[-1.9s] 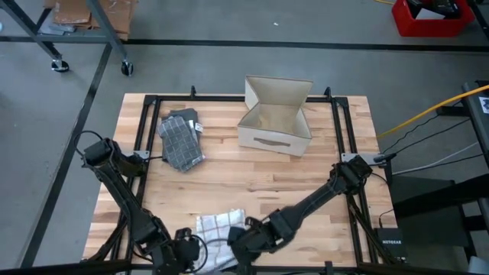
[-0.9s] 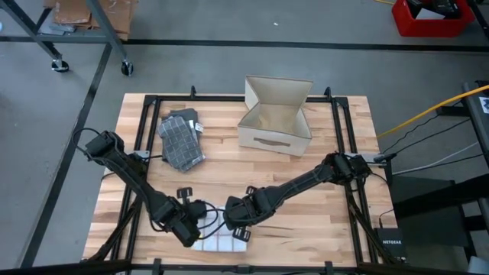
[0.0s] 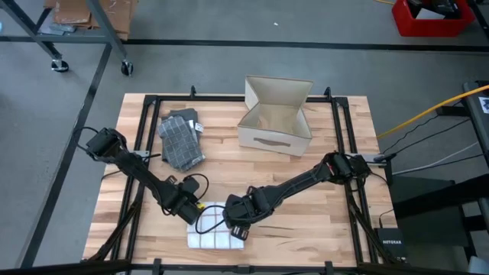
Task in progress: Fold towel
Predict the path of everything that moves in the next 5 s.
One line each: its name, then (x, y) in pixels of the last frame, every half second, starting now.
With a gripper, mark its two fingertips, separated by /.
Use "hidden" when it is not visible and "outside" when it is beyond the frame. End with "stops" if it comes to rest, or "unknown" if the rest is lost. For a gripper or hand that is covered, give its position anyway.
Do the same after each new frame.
white checked towel: (215, 225) (215, 225) (215, 225) (221, 220) (222, 211) stops
robot's left gripper: (189, 192)/(193, 197) (192, 194)/(194, 200) (194, 202)/(195, 206) (198, 210)/(199, 211) (201, 225)/(202, 227) (203, 222)/(203, 222) (198, 195)/(198, 195) (190, 178)/(193, 183) (191, 180)/(197, 185) (197, 186)/(202, 192) (198, 186)/(203, 192)
robot's right gripper: (240, 219)/(243, 211) (233, 228)/(237, 221) (234, 229)/(238, 222) (231, 211)/(237, 205) (216, 186)/(222, 182) (212, 173)/(218, 169) (234, 178)/(240, 172) (250, 205)/(257, 199) (238, 223)/(246, 220) (238, 224)/(246, 222) (250, 221)/(258, 216)

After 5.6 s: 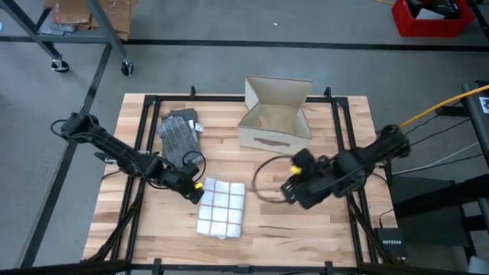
robot's left gripper: (198, 187)/(204, 192) (198, 187)/(204, 192) (198, 189)/(204, 193) (202, 194)/(208, 199) (207, 198)/(213, 202) (208, 200)/(214, 205) (208, 200)/(213, 205) (209, 201)/(214, 206) (209, 201)/(215, 206) (211, 202)/(215, 207) (213, 204)/(213, 205)
robot's right gripper: (285, 182)/(292, 177) (261, 196)/(264, 195) (247, 214)/(252, 215) (241, 220)/(246, 222) (234, 228)/(240, 229) (232, 227)/(239, 229) (227, 232)/(232, 234) (237, 235)/(243, 239) (237, 224)/(243, 227) (237, 220)/(242, 223) (237, 211)/(238, 211)

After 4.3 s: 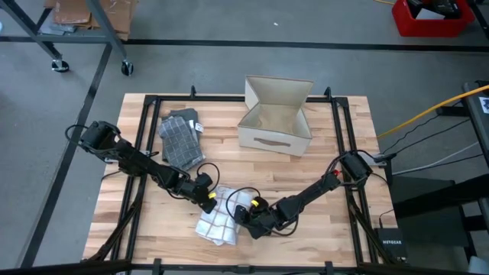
white checked towel: (225, 215) (226, 212) (222, 203) (212, 184) (202, 165) (193, 146) (187, 138) (185, 139) (183, 139) stops
robot's left gripper: (210, 201)/(215, 206) (213, 204)/(214, 205) (214, 198)/(214, 198) (209, 180)/(209, 180) (199, 162)/(199, 162) (183, 144)/(183, 144) (170, 136)/(170, 136) (163, 130)/(163, 130) (168, 134)/(168, 134) (161, 135)/(164, 135) (158, 133)/(166, 133)
robot's right gripper: (236, 220)/(241, 223) (239, 215)/(240, 215) (233, 204)/(233, 204) (220, 183)/(220, 183) (209, 162)/(209, 162) (199, 132)/(199, 132) (197, 133)/(197, 133) (188, 133)/(188, 133) (200, 136)/(200, 136) (198, 139)/(201, 140) (188, 133)/(194, 134)

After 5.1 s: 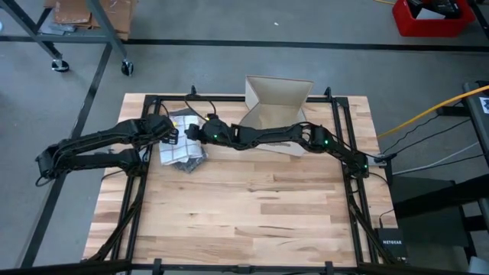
white checked towel: (181, 140) (181, 140) (181, 140) (181, 140) (181, 140) (181, 140) (181, 140) (181, 140) (181, 140) (187, 149) (194, 160)
gray plaid towel: (183, 144) (183, 144) (183, 144) (183, 144) (183, 144) (183, 144) (183, 144) (183, 144) (183, 144) (189, 153) (196, 163)
plain dark gray towel: (180, 135) (180, 135) (180, 135) (180, 135) (180, 135) (180, 135) (180, 135) (180, 135) (180, 135) (186, 142) (193, 150)
robot's left gripper: (158, 132)/(166, 133) (161, 118)/(169, 120) (169, 126)/(176, 128) (174, 130)/(178, 132) (178, 131)/(178, 131) (179, 130)/(179, 130) (184, 133)/(184, 133) (185, 135)/(185, 135) (185, 136)/(185, 136) (178, 139)/(179, 139) (192, 163)/(193, 163)
robot's right gripper: (186, 130)/(191, 131) (188, 131)/(192, 132) (177, 131)/(179, 132) (174, 144)/(177, 143) (171, 139)/(173, 138) (180, 128)/(179, 125) (221, 97)/(216, 94) (279, 73)/(270, 67) (271, 77)/(274, 71) (277, 105)/(281, 100) (275, 110)/(278, 105)

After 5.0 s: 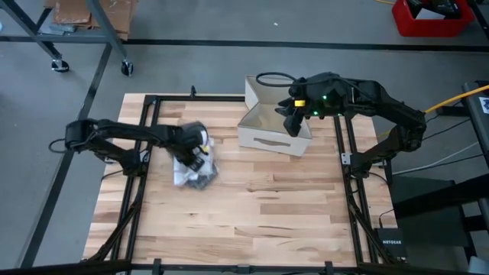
white checked towel: (194, 160) (213, 177) (213, 177) (213, 177) (211, 176) stops
gray plaid towel: (196, 163) (214, 184) stops
plain dark gray towel: (193, 150) (214, 167) stops
robot's left gripper: (192, 163)/(193, 163) (215, 181)/(215, 181) (224, 172)/(224, 172) (203, 161)/(203, 161) (203, 156)/(203, 156) (195, 159)/(195, 159) (184, 152)/(184, 152) (176, 152)/(180, 155) (179, 156)/(186, 159) (186, 160)/(192, 162) (190, 161)/(196, 163)
robot's right gripper: (275, 110)/(278, 105) (270, 124)/(272, 119) (260, 152)/(263, 147) (258, 160)/(260, 154) (230, 174)/(233, 169) (218, 191)/(221, 187) (224, 179)/(228, 175) (230, 188)/(234, 185) (229, 186)/(235, 185) (224, 188)/(229, 187) (224, 186)/(229, 185)

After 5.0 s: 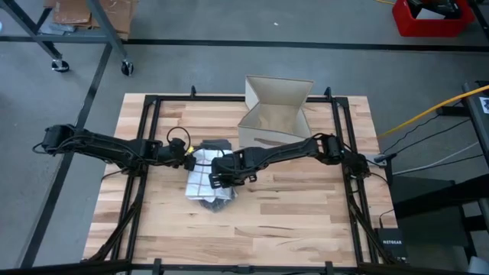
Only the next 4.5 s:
robot's right gripper: (224, 186)/(229, 185) (223, 186)/(229, 185) (223, 180)/(228, 179) (218, 181)/(223, 180) (217, 183)/(225, 181) (219, 183)/(234, 179) (208, 181)/(222, 178) (223, 183)/(238, 179) (219, 184)/(234, 181) (221, 189)/(236, 186)

